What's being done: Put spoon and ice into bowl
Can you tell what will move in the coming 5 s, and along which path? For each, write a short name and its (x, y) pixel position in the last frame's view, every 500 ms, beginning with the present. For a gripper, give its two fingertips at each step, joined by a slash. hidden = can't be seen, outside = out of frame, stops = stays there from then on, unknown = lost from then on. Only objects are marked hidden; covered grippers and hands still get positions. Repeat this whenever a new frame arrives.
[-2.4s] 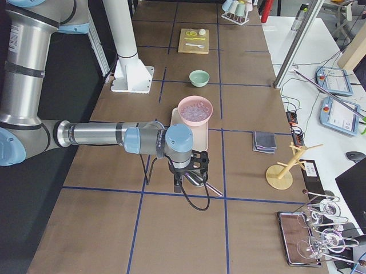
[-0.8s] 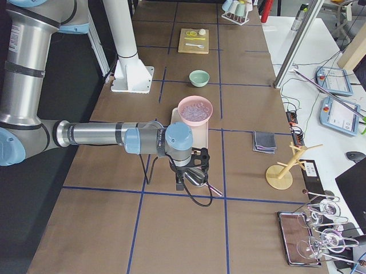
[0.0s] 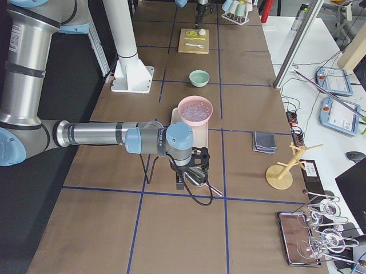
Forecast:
white plastic spoon: (195, 46) (195, 46) (195, 46) (195, 46) (196, 47) (197, 48) (197, 58) (196, 67) (195, 74) (195, 77) hidden
robot's left gripper: (198, 25)/(195, 30) (197, 38)/(193, 44) (197, 43)/(193, 49) (196, 45)/(194, 49) (195, 47)/(194, 48) (197, 50)/(197, 51) (195, 62)/(195, 63) (196, 72)/(197, 73) (194, 75)/(194, 76) (193, 71)/(195, 76) (193, 59)/(195, 63)
robot's right gripper: (180, 165)/(180, 185) (180, 165)/(180, 185) (180, 165)/(181, 185) (181, 165)/(181, 184) (181, 165)/(181, 184) (181, 164)/(181, 184) (181, 164)/(181, 184) (181, 163)/(181, 183) (181, 162)/(182, 182) (182, 158)/(183, 177) (197, 127)/(194, 143)

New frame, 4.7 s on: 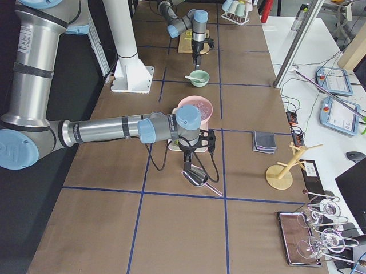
clear ice cube: hidden hidden hidden (195, 114) (195, 114) (195, 114) (195, 108) (195, 95) (195, 80) stops
robot's left gripper: (193, 66)/(195, 71) (193, 54)/(195, 58) (192, 48)/(193, 52) (192, 48)/(193, 52) (191, 48)/(193, 52) (192, 48)/(193, 51) (191, 46)/(193, 50) (191, 41)/(192, 44) (191, 36)/(193, 40) stops
robot's right gripper: (188, 146)/(188, 165) (201, 112)/(198, 127) (199, 98)/(196, 110) (198, 103)/(195, 113) (198, 106)/(195, 116) (197, 110)/(195, 116) (196, 110)/(195, 112) (198, 89)/(197, 92) (198, 75)/(197, 78) (201, 73)/(200, 75) (200, 72)/(198, 76)

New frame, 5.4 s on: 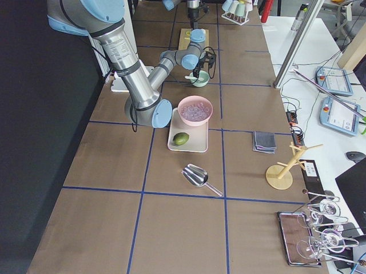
robot's left gripper: (192, 35)/(194, 39) (196, 24)/(197, 28) (202, 5)/(201, 10) outside outside outside outside stops
robot's right gripper: (202, 69)/(197, 78) (203, 82)/(198, 94) (201, 108)/(198, 123) (191, 142)/(191, 159) (183, 165)/(185, 184) (181, 168)/(183, 188) stops

